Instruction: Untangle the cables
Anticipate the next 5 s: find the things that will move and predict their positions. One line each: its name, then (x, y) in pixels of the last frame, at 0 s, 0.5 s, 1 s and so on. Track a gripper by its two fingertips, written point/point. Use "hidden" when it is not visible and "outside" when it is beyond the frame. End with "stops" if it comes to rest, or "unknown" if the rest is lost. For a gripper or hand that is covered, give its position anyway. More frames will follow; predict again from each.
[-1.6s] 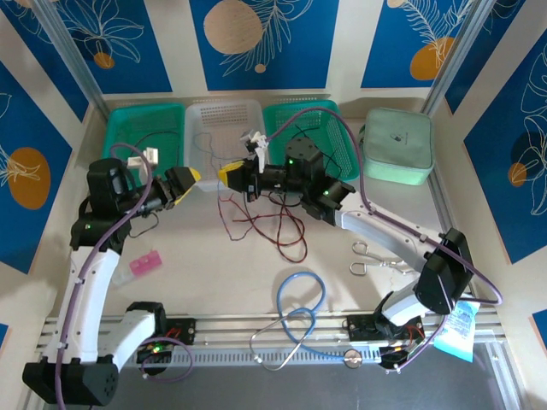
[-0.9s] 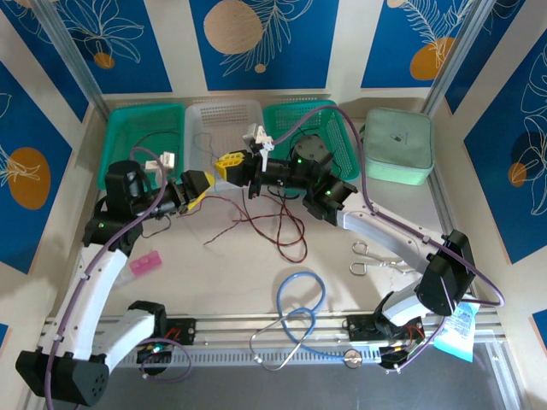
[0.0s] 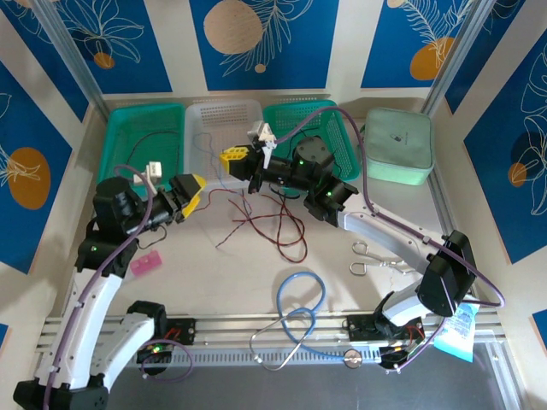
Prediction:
red wire: (224, 214) (224, 214) (224, 214) (206, 195) (208, 182) (210, 164) (215, 154) (213, 152) (201, 146) (181, 141) (138, 145)
thin blue wire: (235, 193) (233, 196) (231, 198) (215, 197) (224, 190) (238, 177) (267, 164) (292, 162) (312, 162) (329, 156) (388, 196)
robot's left gripper: (199, 196)/(205, 182) (209, 204)/(211, 188) (211, 199)/(212, 183) (216, 183)/(216, 176) (212, 179)/(212, 178) (199, 167)/(199, 167) (193, 168)/(193, 167) (180, 163)/(180, 163) (154, 154)/(154, 154) (137, 147)/(137, 146) (115, 142)/(115, 141)
robot's right gripper: (222, 156)/(222, 156) (218, 157)/(218, 156) (211, 166)/(211, 166) (215, 169)/(215, 169) (229, 166)/(229, 166) (270, 146)/(270, 146) (306, 137)/(306, 137) (349, 139)/(349, 139) (376, 145)/(376, 145) (401, 148)/(401, 148) (421, 151)/(421, 151)

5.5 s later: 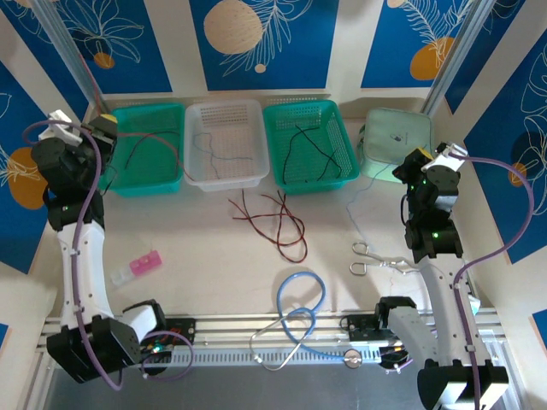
red wire: (132, 127) (84, 79) (144, 141) (150, 149) (159, 158) (161, 159) stops
thin blue wire: (368, 211) (380, 214) (371, 208) (361, 196) (341, 178) (308, 149) (276, 119) (234, 98) (217, 145) (215, 154) (215, 155)
robot's left gripper: (111, 118)/(111, 118) (72, 76)/(72, 76) (129, 136)/(129, 136) (146, 156)/(146, 155) (155, 171)/(159, 169) (135, 145)/(151, 135) (158, 155)/(175, 146) (171, 197)/(187, 187) (176, 211)/(190, 199) (177, 223)/(191, 211) (176, 228)/(190, 216)
robot's right gripper: (421, 151)/(421, 151) (410, 143)/(410, 143) (397, 139)/(397, 139) (389, 137)/(389, 137) (377, 130)/(377, 130) (354, 119)/(355, 119) (302, 62)/(302, 62) (232, 24)/(232, 24) (229, 114)/(229, 114) (237, 144)/(237, 144) (231, 136)/(248, 133)

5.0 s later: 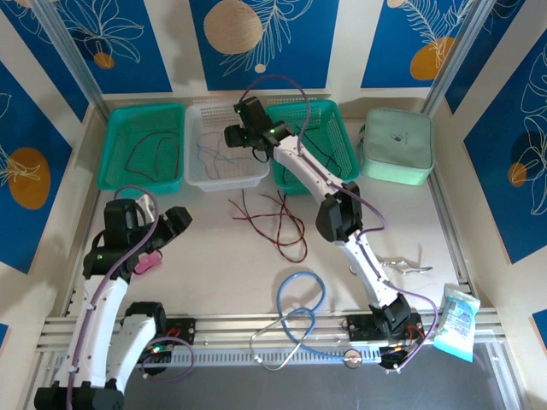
red wire: (288, 227) (288, 227) (288, 227) (288, 227) (286, 228) (283, 228) (281, 228) (281, 225) (282, 215) (279, 204) (269, 203)
black wire: (289, 227) (289, 227) (289, 227) (289, 227) (286, 228) (284, 228) (282, 228) (281, 225) (282, 215) (279, 204) (269, 203)
robot's left gripper: (176, 227)/(190, 216) (188, 235)/(203, 225) (204, 249)/(222, 240) (209, 250)/(227, 241) (209, 250)/(227, 241) (209, 250)/(228, 241) (211, 242)/(229, 233) (218, 230)/(235, 221) (230, 216)/(244, 208) (246, 191)/(256, 185) (256, 182)/(261, 177)
robot's right gripper: (231, 136)/(248, 133) (256, 162)/(275, 155) (289, 224)/(300, 221) (284, 243)/(293, 241) (277, 249)/(284, 247) (276, 250)/(281, 248) (275, 243)/(275, 243) (278, 234)/(278, 234) (282, 223)/(282, 223) (278, 211)/(278, 211) (273, 216)/(273, 216)

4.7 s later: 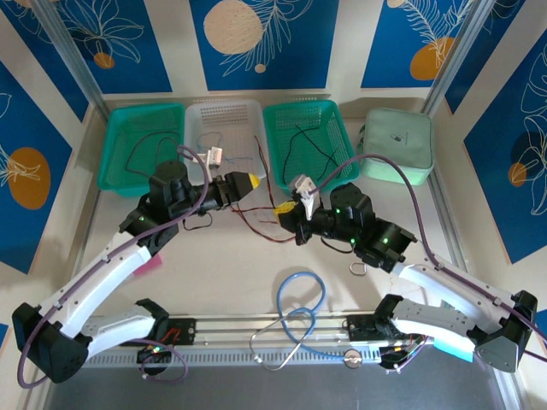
red wire: (277, 201) (264, 205) (251, 210) (241, 212) (238, 211) (238, 211) (241, 209) (246, 208) (245, 204) (245, 200) (239, 197)
black wire: (277, 201) (264, 205) (251, 210) (242, 212) (239, 211) (238, 211) (243, 210) (248, 208) (251, 206) (255, 203) (267, 200)
robot's left gripper: (252, 186)/(259, 181) (259, 183)/(263, 180) (256, 189)/(256, 189) (239, 198)/(239, 198) (237, 198)/(237, 199) (237, 198)/(237, 198) (231, 193)/(243, 204) (228, 181)/(244, 195) (229, 169)/(240, 170) (247, 166)/(247, 166) (229, 165)/(230, 165)
robot's right gripper: (276, 211)/(276, 211) (269, 219)/(269, 219) (278, 218)/(292, 200) (281, 184)/(290, 178) (245, 162)/(255, 159) (238, 159)/(245, 157) (240, 159)/(240, 158) (249, 157)/(249, 157) (252, 161)/(252, 161) (252, 162)/(252, 162) (336, 141)/(336, 141)

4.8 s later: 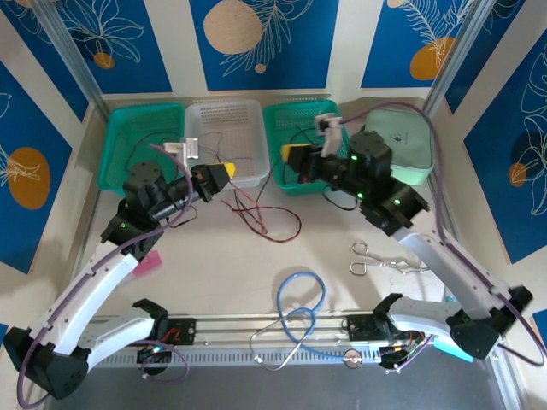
red wire: (244, 197) (231, 198) (218, 198) (205, 198) (116, 222) (131, 205) (154, 165) (128, 83) (137, 124) (141, 147) (146, 155)
black wire: (257, 202) (281, 199) (305, 196) (329, 193) (424, 210) (421, 214) (409, 214) (413, 201) (409, 196) (403, 189) (400, 184)
robot's left gripper: (232, 165)/(232, 165) (225, 165)/(225, 165) (163, 153)/(163, 153) (100, 185)/(100, 185) (59, 214)/(59, 214) (108, 160)/(108, 160) (111, 89)/(111, 89) (70, 18)/(70, 18) (101, 85)/(101, 84) (136, 135)/(136, 135) (148, 163)/(157, 150)
robot's right gripper: (286, 148)/(286, 148) (387, 149)/(387, 149) (424, 153)/(424, 153) (464, 165)/(465, 165) (485, 181)/(485, 182) (473, 177)/(473, 177) (467, 172)/(467, 172) (474, 154)/(474, 154) (462, 145)/(462, 145) (453, 141)/(453, 141) (449, 137)/(449, 138)

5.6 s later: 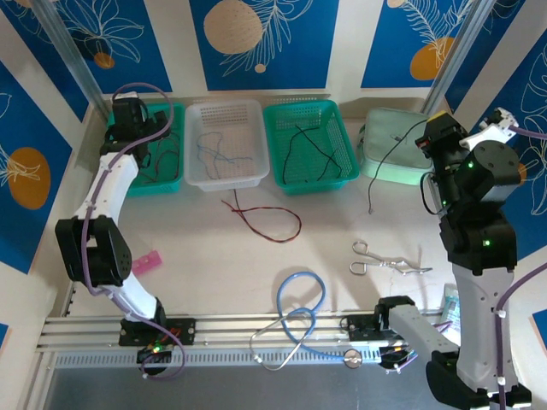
black wire: (393, 160) (387, 156) (380, 152) (384, 155) (383, 154) (380, 154) (370, 152) (355, 127) (343, 88) (313, 102) (304, 152)
robot's left gripper: (126, 131)/(157, 122) (139, 149)/(169, 142) (152, 174)/(173, 159) (149, 184)/(170, 169) (144, 179)/(166, 163) (144, 176)/(166, 162) (146, 174)/(168, 161) (134, 158)/(161, 146) (146, 145)/(177, 139) (207, 192)/(233, 187) (216, 195)/(241, 189)
robot's right gripper: (442, 115)/(442, 115) (426, 101)/(426, 101) (428, 102)/(428, 102) (431, 102)/(431, 102) (431, 102)/(431, 102) (429, 102)/(429, 102) (421, 101)/(421, 101) (394, 61)/(394, 61) outside (344, 6)/(344, 6) (320, 116)/(320, 116)

